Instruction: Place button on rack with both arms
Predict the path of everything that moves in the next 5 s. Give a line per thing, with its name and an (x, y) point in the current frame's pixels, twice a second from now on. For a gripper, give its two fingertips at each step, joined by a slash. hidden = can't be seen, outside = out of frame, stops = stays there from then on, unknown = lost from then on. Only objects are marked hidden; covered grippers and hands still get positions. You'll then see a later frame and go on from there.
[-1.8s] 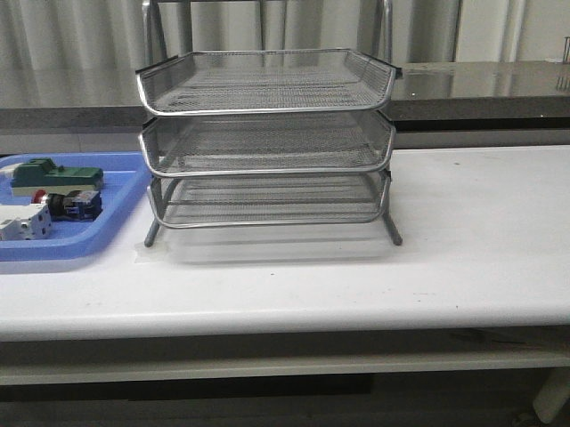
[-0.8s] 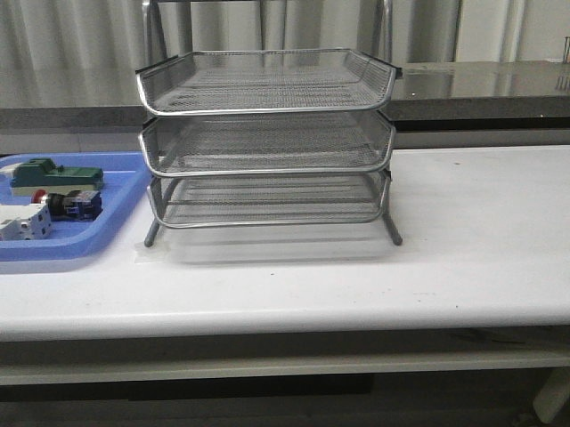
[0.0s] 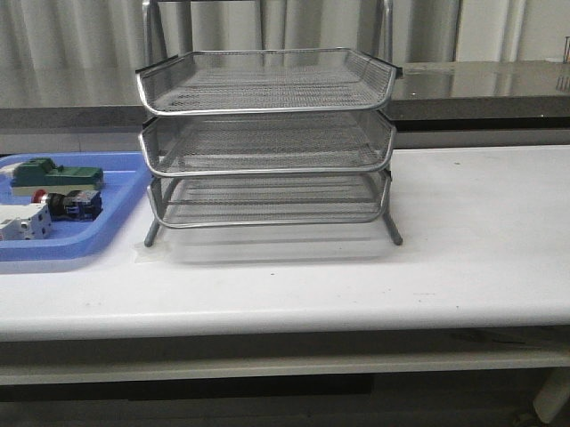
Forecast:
silver mesh tray: (267, 143) (267, 143) (267, 143) (267, 143) (267, 143) (266, 142) (265, 141) (266, 157) (265, 169) stops
robot's right gripper: outside outside (504, 42)/(556, 88) (411, 106)/(443, 144) (368, 138)/(395, 169) (356, 144)/(376, 167) (364, 154)/(368, 160) (378, 190)/(384, 196) (396, 203)/(402, 210) (389, 168)/(421, 204) (441, 148)/(484, 176)

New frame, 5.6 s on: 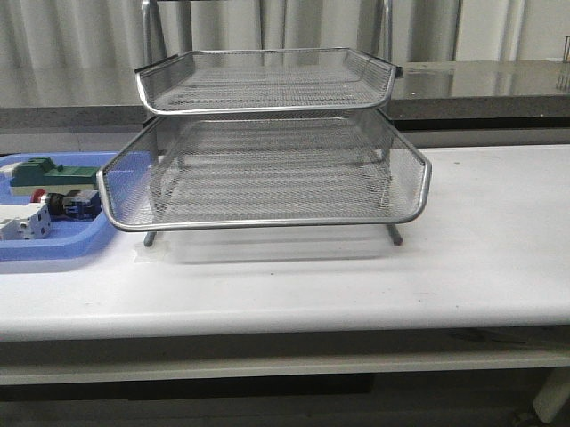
robot's left gripper: outside outside outside outside outside outside outside outside (5, 91)/(38, 113) (52, 154)/(71, 177) (62, 178)/(75, 203)

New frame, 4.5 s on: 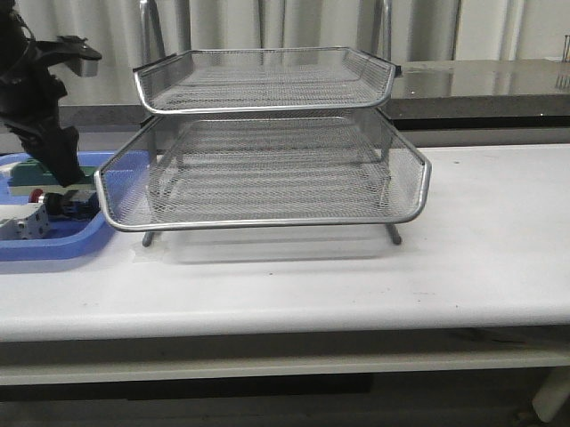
red-capped push button: (68, 205) (68, 205) (67, 205) (66, 172) (65, 140) (53, 97) (29, 62) (43, 44) (161, 100) (241, 150) (252, 167)
robot's left gripper: (52, 154)/(71, 177) (62, 178)/(75, 203) (67, 194)/(79, 219) (73, 199)/(79, 210) (69, 141)/(76, 150) (58, 90)/(70, 97) (11, 57)/(26, 63) (34, 32)/(48, 38) (205, 75)/(218, 83) (260, 154)/(273, 165) (256, 151)/(284, 175)

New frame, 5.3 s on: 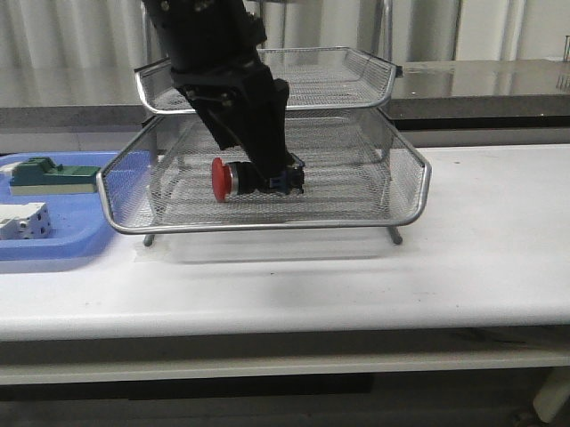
robot's left gripper: (253, 141)/(283, 164) (200, 73)/(236, 85) outside outside outside outside outside outside stops
robot's right gripper: outside outside outside outside outside outside outside outside outside (480, 227)/(480, 227) (330, 283)/(330, 283)

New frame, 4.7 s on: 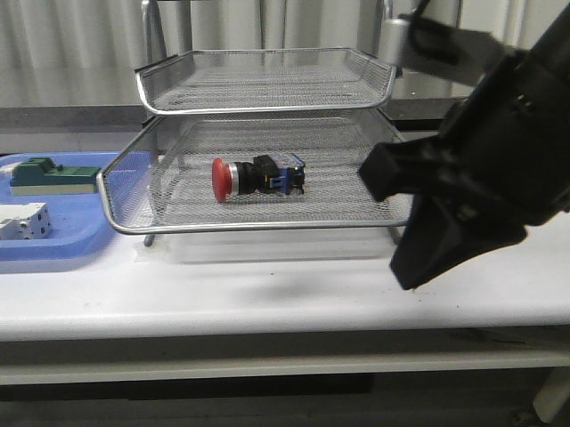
red-capped push button: (258, 177) (259, 175) (261, 161) (261, 139) stops
silver mesh tray: (265, 173) (265, 171) (266, 159) (266, 142) stops
robot's right gripper: (408, 276)/(408, 276) (312, 283)/(312, 283) (312, 250)/(312, 250) (324, 193)/(324, 193) (342, 167)/(342, 167) (512, 82)/(512, 82) outside outside outside outside outside

